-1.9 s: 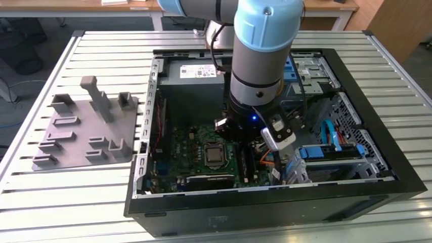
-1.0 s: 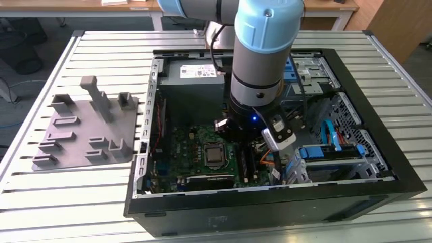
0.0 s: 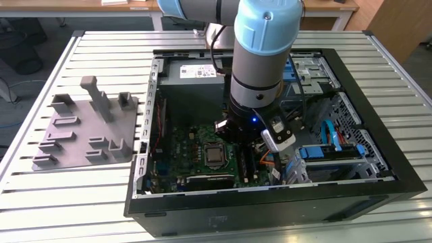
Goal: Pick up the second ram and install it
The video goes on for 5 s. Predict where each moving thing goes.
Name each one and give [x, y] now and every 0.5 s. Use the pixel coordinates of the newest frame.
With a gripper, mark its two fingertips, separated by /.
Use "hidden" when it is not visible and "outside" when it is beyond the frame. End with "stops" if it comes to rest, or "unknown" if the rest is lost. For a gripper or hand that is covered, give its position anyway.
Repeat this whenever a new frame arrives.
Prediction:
gripper: [243, 149]/[241, 149] [243, 149]/[241, 149] [246, 149]/[238, 150] [247, 145]/[239, 146] [248, 141]/[240, 141] [245, 139]/[243, 139] [244, 138]/[244, 138] [244, 138]/[244, 138] [244, 138]/[244, 138] [244, 136]/[244, 136] [242, 130]/[242, 130]

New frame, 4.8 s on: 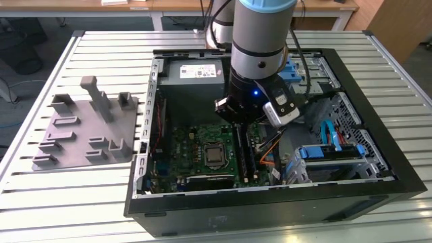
gripper: [243, 132]/[243, 132] [242, 129]/[242, 129] [241, 128]/[240, 128] [240, 130]/[240, 130] [240, 131]/[240, 131] [240, 129]/[240, 129] [241, 132]/[241, 132] [242, 140]/[242, 140] [244, 148]/[243, 148] [245, 156]/[245, 156] [246, 164]/[246, 164]

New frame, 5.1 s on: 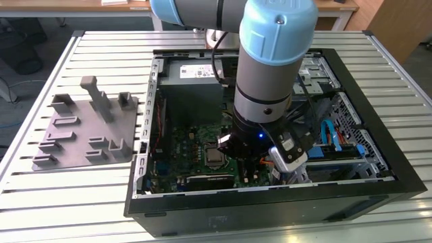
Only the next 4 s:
gripper: [246, 164]/[246, 164] [246, 168]/[246, 168] [246, 170]/[246, 170] [246, 170]/[246, 170] [247, 170]/[247, 170] [248, 166]/[248, 166] [248, 165]/[248, 165] [247, 157]/[246, 157] [246, 152]/[246, 152]

